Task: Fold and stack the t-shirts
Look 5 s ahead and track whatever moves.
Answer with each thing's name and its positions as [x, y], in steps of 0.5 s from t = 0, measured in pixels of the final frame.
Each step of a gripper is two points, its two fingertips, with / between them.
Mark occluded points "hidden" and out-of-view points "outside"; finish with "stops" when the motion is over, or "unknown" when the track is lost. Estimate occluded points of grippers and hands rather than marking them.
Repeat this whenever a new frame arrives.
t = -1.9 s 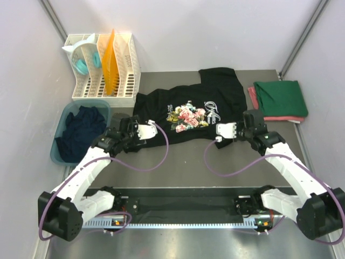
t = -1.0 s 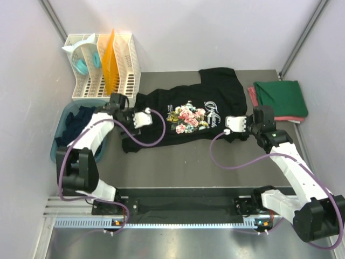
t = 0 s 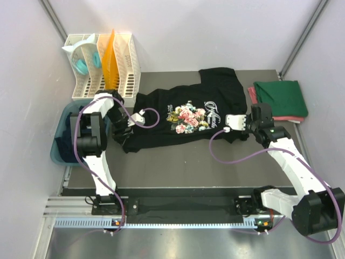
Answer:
black floral t-shirt: [194, 111] [194, 111] [194, 111] [194, 111] [191, 104] [199, 99] [208, 99] [204, 83] [200, 60] [191, 66] [193, 106]
robot's left gripper: [123, 136]/[123, 145] [125, 136]/[125, 144] [126, 140]/[126, 140] [126, 134]/[126, 134] [115, 87]/[115, 87] [107, 88]/[107, 88] [88, 73]/[88, 73] [110, 40]/[110, 40] outside [112, 57]/[112, 57] [131, 121]/[131, 121]
robot's right gripper: [260, 119]/[260, 118] [259, 119]/[260, 119] [259, 119]/[259, 119] [260, 117]/[260, 117] [266, 90]/[266, 90] [288, 65]/[288, 64] outside [287, 20]/[287, 19] outside [282, 63]/[282, 62] [261, 100]/[261, 99]

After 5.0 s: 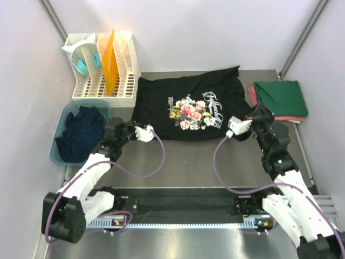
black floral t-shirt: [193, 107] [195, 114] [195, 119] [195, 120] [195, 123] [195, 122] [195, 111] [200, 92] [213, 61] [205, 106] [204, 114]
robot's left gripper: [131, 122]/[131, 122] [128, 144]/[128, 144] [124, 161]/[124, 161] [124, 162]/[124, 162] [123, 167]/[123, 167] [124, 166]/[124, 166] [126, 146]/[126, 146] [147, 25]/[147, 25] [139, 32]/[139, 32] [139, 128]/[139, 128] [133, 144]/[133, 144]
robot's right gripper: [261, 102]/[261, 102] [258, 137]/[258, 136] [260, 153]/[260, 153] [266, 158]/[266, 158] [270, 163]/[270, 163] [269, 160]/[269, 160] [263, 130]/[263, 130] [291, 9]/[292, 9] [308, 55]/[308, 55] [274, 117]/[274, 116] [265, 145]/[265, 144]

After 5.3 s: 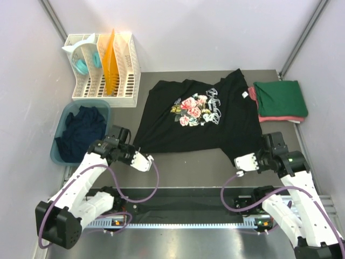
black floral t-shirt: [204, 117] [203, 120] [202, 122] [201, 124] stops
robot's left gripper: [130, 153]/[130, 153] [127, 164]/[127, 164] [128, 162]/[128, 162] [126, 166]/[126, 166] [129, 156]/[129, 156] [128, 162]/[128, 162] [129, 140]/[127, 147] [151, 84]/[151, 84] [155, 87]/[155, 87] [153, 89]/[153, 89] [149, 89]/[149, 89]
robot's right gripper: [268, 155]/[268, 155] [274, 161]/[274, 160] [274, 168]/[274, 168] [276, 168]/[276, 168] [276, 158]/[276, 157] [273, 155]/[273, 154] [273, 153]/[276, 133] [245, 92]/[245, 92] [237, 90]/[238, 90] [236, 95]/[236, 95] [241, 97]/[241, 97]

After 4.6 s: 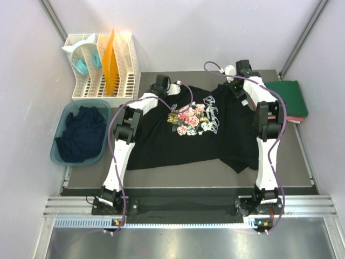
black floral t-shirt: [201, 126] [201, 125] [204, 123] [204, 123] [204, 123] [204, 123] [204, 123] [205, 124] [208, 129] [210, 132] [211, 133]
robot's left gripper: [153, 89]/[153, 89] [147, 89]/[147, 89] [139, 89]/[139, 89] [137, 82]/[137, 82] [133, 61]/[136, 65] [150, 113]/[150, 116] [150, 115]/[151, 118] [149, 105]/[150, 108] [148, 94]/[148, 96] [148, 94]/[148, 96] [153, 83]/[153, 83]
robot's right gripper: [236, 96]/[236, 96] [242, 96]/[243, 96] [254, 98]/[254, 97] [249, 105]/[257, 99] [254, 88]/[266, 80] [252, 128]/[253, 127] [252, 133]/[253, 133] [261, 142]/[261, 142] [274, 164]/[274, 164] [276, 178]/[281, 169] [268, 124]/[271, 121]

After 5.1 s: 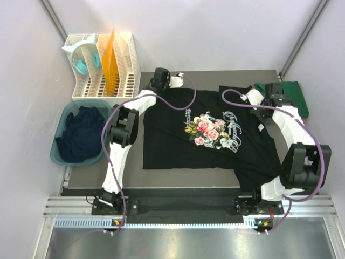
robot's left gripper: [156, 80]/[156, 80] [157, 88]/[158, 94] [158, 92]/[158, 92] [148, 89]/[148, 89] [144, 77]/[144, 77] [145, 82]/[150, 94] [144, 90]/[152, 99] [148, 93]/[156, 99] [165, 99]/[171, 104] [168, 100]/[173, 105] [166, 99]/[168, 101]
robot's right gripper: [266, 123]/[269, 120] [263, 124]/[269, 118] [263, 124]/[269, 119] [263, 123]/[269, 118] [261, 119]/[266, 114] [258, 123]/[265, 116] [258, 123]/[265, 115] [257, 123]/[264, 115] [256, 121]/[263, 114] [254, 121]/[261, 113] [252, 119]/[259, 111]

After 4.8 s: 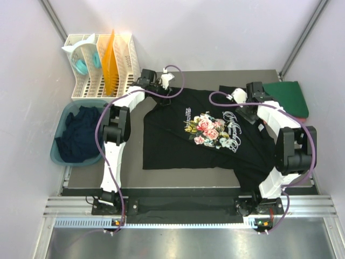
robot's left gripper: [166, 99]/[170, 103] [165, 101]/[165, 101] [161, 92]/[161, 92] [154, 91]/[154, 91] [140, 82]/[153, 89] [151, 83]/[162, 92] [156, 83]/[162, 94] [159, 90]/[159, 90] [154, 83]/[154, 83] [144, 71]/[150, 84] [134, 64]/[141, 76]

